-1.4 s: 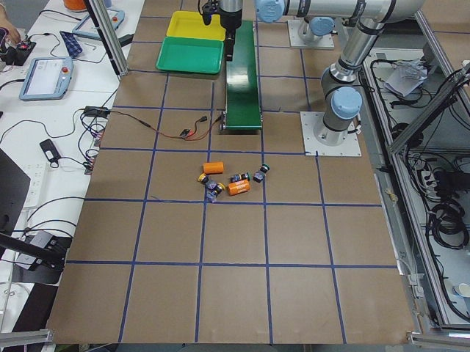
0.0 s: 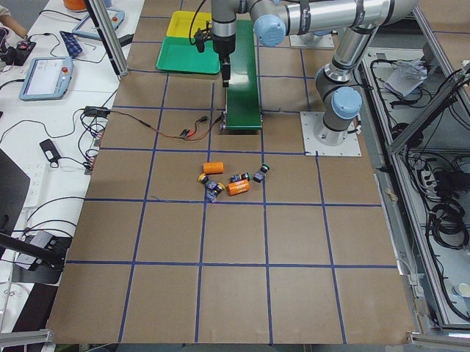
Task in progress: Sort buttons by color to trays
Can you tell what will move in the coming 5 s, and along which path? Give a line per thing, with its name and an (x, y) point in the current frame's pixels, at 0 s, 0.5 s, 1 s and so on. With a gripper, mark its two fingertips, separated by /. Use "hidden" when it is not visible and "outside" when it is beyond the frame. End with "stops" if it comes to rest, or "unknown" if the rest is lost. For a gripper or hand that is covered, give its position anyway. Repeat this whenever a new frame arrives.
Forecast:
plain orange cylinder: (213, 168) (213, 168) (213, 168) (213, 168) (213, 167) (223, 145) (232, 122) (242, 100) stops
robot's left gripper: (225, 91)/(223, 77) (220, 144)/(218, 128) (222, 165)/(220, 148) (218, 174)/(218, 157) (220, 173)/(219, 163) (220, 154)/(222, 146) (226, 124)/(232, 117) (237, 106)/(247, 102) (241, 103)/(251, 101) (236, 107)/(251, 104) (221, 128)/(239, 120)

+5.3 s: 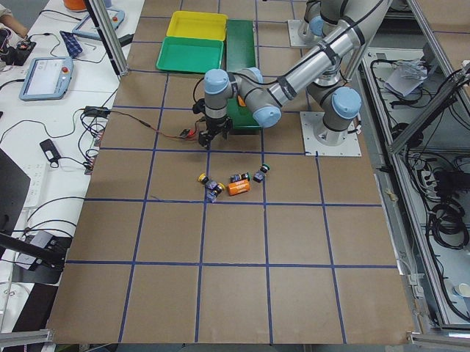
plain orange cylinder: (243, 97) (243, 93) (242, 91) hidden hidden hidden hidden hidden (242, 75) (242, 73) (242, 71)
yellow push button: (207, 181) (207, 181) (208, 177) (213, 161) (218, 145) (228, 130) (239, 116) (245, 106) hidden (245, 98) (244, 96)
robot's left gripper: (208, 148)/(225, 138) (198, 179)/(211, 165) (206, 187)/(217, 174) (212, 180)/(217, 173) (218, 149)/(224, 143) (231, 119)/(238, 115) (240, 108)/(248, 105) (231, 118)/(247, 111) (235, 151)/(249, 138) (228, 174)/(240, 159) (206, 189)/(223, 176)
robot's right gripper: (264, 3)/outside (264, 3)/outside (264, 3)/outside (264, 3)/outside (264, 3)/outside (264, 3)/outside (264, 4)/outside (262, 4)/outside (256, 2)/outside (254, 2)/outside (252, 3)/outside

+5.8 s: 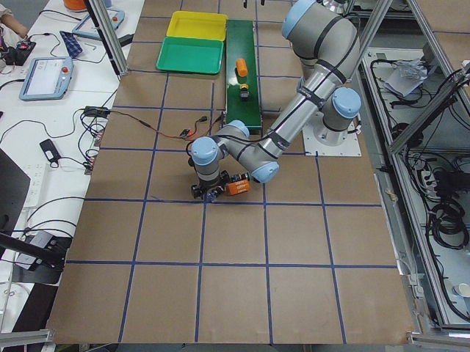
plain orange cylinder: (242, 67) (241, 65) (241, 62) (241, 60) (241, 58) (241, 55) hidden hidden hidden hidden hidden
yellow push button: (244, 92) (244, 89) (244, 87) (243, 84) (243, 81) (243, 79) hidden hidden hidden hidden hidden
yellow push button: (216, 192) (215, 193) (214, 193) (214, 191) (214, 181) (215, 162) (222, 139) (234, 113) (241, 105) (247, 101) (247, 98)
robot's left gripper: (203, 197)/(223, 188) (206, 200)/(225, 191) (208, 199)/(222, 191) (210, 197)/(220, 192) (209, 194)/(219, 189) (208, 171)/(218, 167) (222, 145)/(231, 139) (232, 119)/(239, 112) (244, 109)/(249, 102) (242, 110)/(249, 99) (238, 135)/(241, 118)
robot's right gripper: (246, 10)/(262, 7) (243, 16)/(259, 12) (241, 13)/(257, 9) (236, 7)/(253, 3) (237, 7)/(253, 3) (238, 7)/(255, 3) (240, 9)/(256, 4) (240, 9)/(256, 4) (240, 10)/(256, 6) (241, 18)/(257, 14) (238, 34)/(254, 30)

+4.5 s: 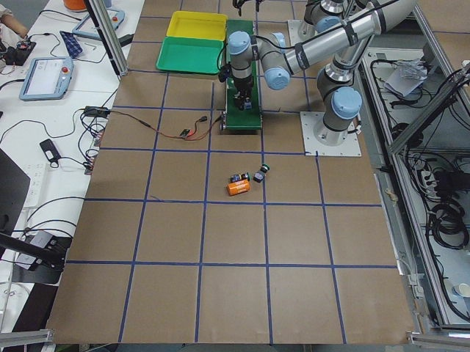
plain orange cylinder: hidden hidden hidden (240, 42) hidden hidden hidden (239, 30) (239, 29) (239, 26) (239, 24)
yellow push button: hidden hidden hidden (242, 63) (242, 60) (242, 57) (239, 51) (231, 39) (219, 26) (209, 22) (207, 27)
yellow push button: (247, 101) (247, 98) (246, 95) (246, 92) (246, 89) (246, 86) (245, 83) hidden (245, 77) (245, 76) hidden
green push button: (261, 173) (261, 173) (261, 173) (261, 173) (261, 174) (261, 174) (259, 170) (249, 151) (237, 125) (234, 109) (238, 106)
robot's left gripper: (242, 110)/(249, 99) (237, 133)/(241, 117) (249, 160)/(247, 142) (266, 172)/(260, 155) (266, 178)/(259, 162) (264, 178)/(259, 165) (263, 176)/(260, 168) (247, 158)/(247, 151) (236, 130)/(239, 123) (232, 113)/(239, 109) (235, 99)/(243, 98)
robot's right gripper: (241, 17)/(257, 13) (238, 33)/(254, 29) (237, 46)/(253, 42) (236, 54)/(252, 50) (235, 59)/(251, 54) (236, 61)/(250, 56) (237, 58)/(244, 56) (231, 46)/(238, 45) (215, 28)/(221, 27) (205, 23)/(211, 22) (205, 23)/(211, 21)

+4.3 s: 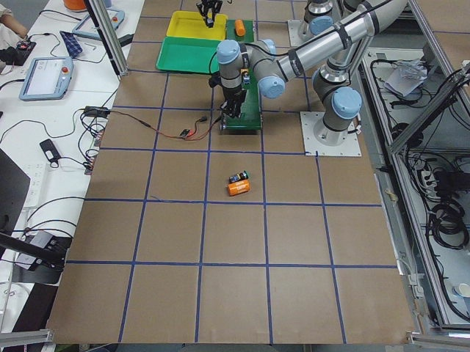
plain orange cylinder: (239, 27) (239, 25) (239, 23) (239, 21) (239, 19) (239, 17) (240, 15) (244, 13) (248, 10) stops
yellow push button: (209, 20) (208, 25) (206, 30) (204, 34) stops
yellow push button: (245, 76) hidden hidden hidden (245, 65) (245, 63) (244, 61) (244, 59) (244, 57) (244, 54) (243, 52)
green push button: (232, 110) (237, 107) (241, 104) (245, 101) hidden hidden (245, 88) (245, 86) (245, 83) (245, 81) (245, 78)
robot's left gripper: (233, 118)/(238, 113) (233, 103)/(241, 101) (241, 99)/(249, 98) (233, 102)/(250, 99) (222, 127)/(240, 121) (225, 160)/(240, 148) (226, 181)/(239, 167) (233, 192)/(247, 179) (235, 193)/(250, 181) (233, 193)/(248, 181) (230, 195)/(246, 183)
robot's right gripper: (207, 25)/(214, 23) (204, 22)/(210, 21) (204, 23)/(213, 20) (205, 26)/(218, 21) (207, 23)/(219, 18) (218, 12)/(232, 7) (235, 16)/(248, 11) (239, 29)/(253, 23) (235, 41)/(250, 35) (236, 48)/(250, 41) (238, 51)/(251, 44)

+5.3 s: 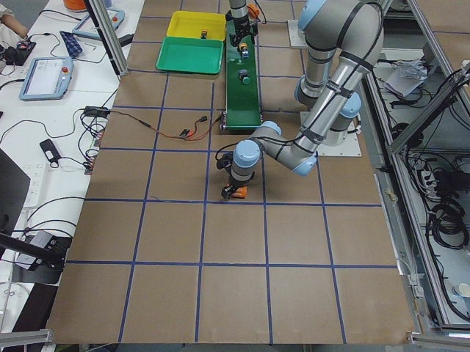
yellow push button: (243, 51) (243, 47) (238, 39) (222, 21) (208, 11) (204, 13) (205, 19) (205, 25) stops
green push button: (245, 76) (244, 74) (244, 72) (244, 70) hidden hidden hidden hidden hidden hidden (243, 53)
orange cylinder with white lettering: (236, 191) (235, 190) (231, 180) (223, 144) (224, 108) (239, 96) hidden hidden hidden hidden (240, 85)
robot's left gripper: (229, 197)/(244, 185) (231, 194)/(239, 188) (225, 185)/(234, 179) (216, 147)/(226, 143) (218, 105)/(228, 105) (235, 97)/(245, 96) (243, 96)/(253, 94) (235, 104)/(251, 100) (233, 136)/(246, 125) (235, 164)/(243, 150) (237, 181)/(241, 165)
robot's right gripper: (240, 53)/(253, 46) (243, 53)/(250, 49) (237, 45)/(242, 42) (219, 26)/(223, 23) (207, 16)/(210, 13) (203, 18)/(206, 15) (203, 20)/(207, 16) (202, 21)/(209, 13) (204, 15)/(213, 7) (222, 8)/(234, 1) (237, 20)/(251, 13)

